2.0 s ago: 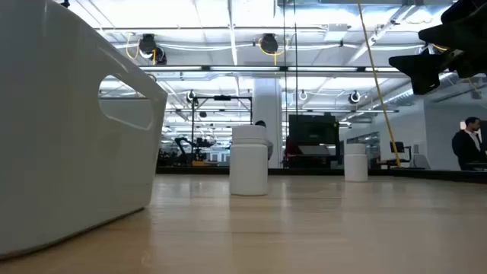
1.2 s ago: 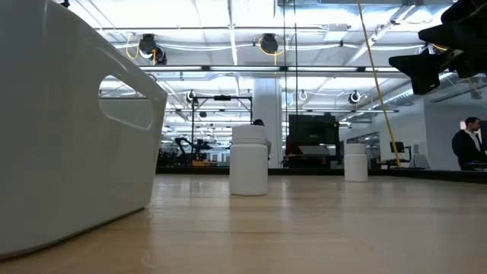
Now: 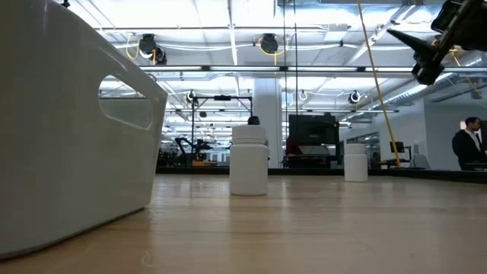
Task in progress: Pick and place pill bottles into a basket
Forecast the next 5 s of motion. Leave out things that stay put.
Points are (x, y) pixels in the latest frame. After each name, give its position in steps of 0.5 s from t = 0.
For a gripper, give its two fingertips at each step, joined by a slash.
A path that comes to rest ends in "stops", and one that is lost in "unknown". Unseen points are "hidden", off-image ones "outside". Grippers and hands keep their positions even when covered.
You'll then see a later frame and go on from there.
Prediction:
robot's right gripper: (408, 0)/(388, 40) (390, 30)/(386, 61) (381, 1)/(378, 32) outside outside/(253, 19) (230, 43)/(230, 76) (215, 103)/(227, 123) (233, 123)/(243, 138) (234, 128)/(244, 140) (234, 136)/(244, 147) (232, 134)/(241, 145)

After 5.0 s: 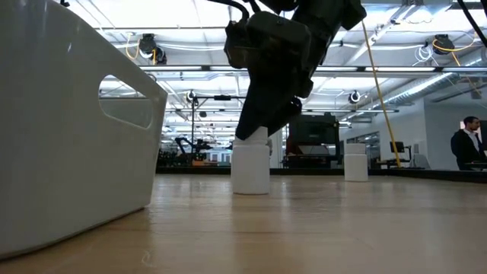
white pill bottle: (250, 161) (242, 139) (203, 51) (174, 0) hidden (97, 2) (118, 94) (109, 113) (101, 132) (96, 143) (96, 143)
robot's right gripper: (232, 134)/(241, 145) (227, 124)/(236, 135) (196, 13)/(206, 37) outside outside outside (94, 49)/(106, 70) (86, 96)/(99, 108) (77, 88)/(93, 104) (55, 52)/(77, 77) outside

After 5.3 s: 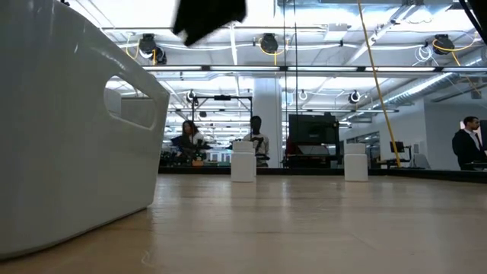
white pill bottle: (355, 162) (355, 162) (355, 162) (355, 162) (355, 162) (355, 162) (356, 162) (357, 162) (347, 162) (337, 162) (335, 162)
robot's right gripper: (175, 34)/(187, 45) (237, 47)/(247, 54) (330, 83)/(351, 93) (333, 112)/(356, 118) (334, 132)/(357, 134) (339, 148)/(363, 151) (340, 149)/(360, 152) (346, 153)/(362, 154) (338, 154)/(349, 156) (323, 150)/(342, 156) (318, 149)/(336, 155)

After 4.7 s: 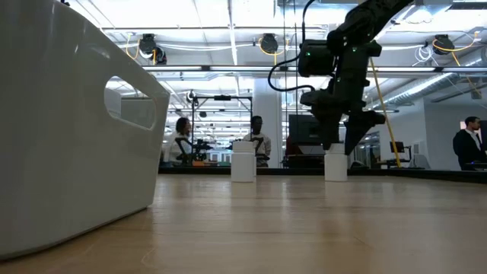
white pill bottle: (336, 162) (334, 162) (325, 162) (317, 162) (315, 162) (310, 162) (277, 96) (245, 30) hidden hidden (65, 0)
robot's right gripper: (322, 150)/(342, 156) (323, 153)/(339, 158) (320, 153)/(330, 156) (303, 146)/(322, 154) (298, 152)/(316, 159) (299, 156)/(314, 161) (267, 112)/(278, 123) outside/(247, 15) outside outside outside

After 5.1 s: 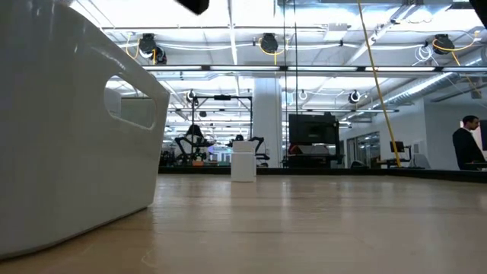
white pill bottle: (65, 0) (95, 18) (99, 32) (106, 66) (100, 70) (97, 67) hidden hidden hidden hidden hidden
robot's right gripper: outside outside/(113, 21) outside/(108, 34) (83, 50)/(103, 83) (73, 35)/(96, 78) (70, 30)/(94, 77) (69, 28)/(93, 77) outside outside (347, 6)/(347, 6) (385, 25)/(385, 25)

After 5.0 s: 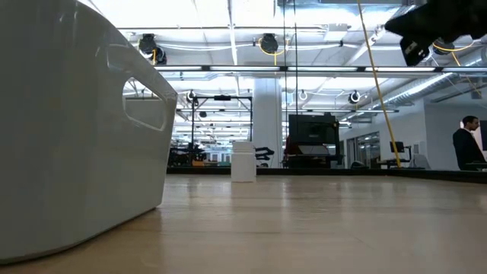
robot's left gripper: (115, 60)/(112, 56) (115, 60)/(112, 56) (115, 60)/(112, 56) (117, 54)/(115, 51) outside outside outside (125, 47)/(146, 35) (127, 92)/(143, 88) (119, 118)/(134, 115) (118, 132)/(134, 130)
robot's right gripper: (385, 25)/(385, 25) (403, 49)/(403, 49) (393, 70)/(392, 70) (391, 66)/(391, 66) (391, 58)/(390, 59) stops

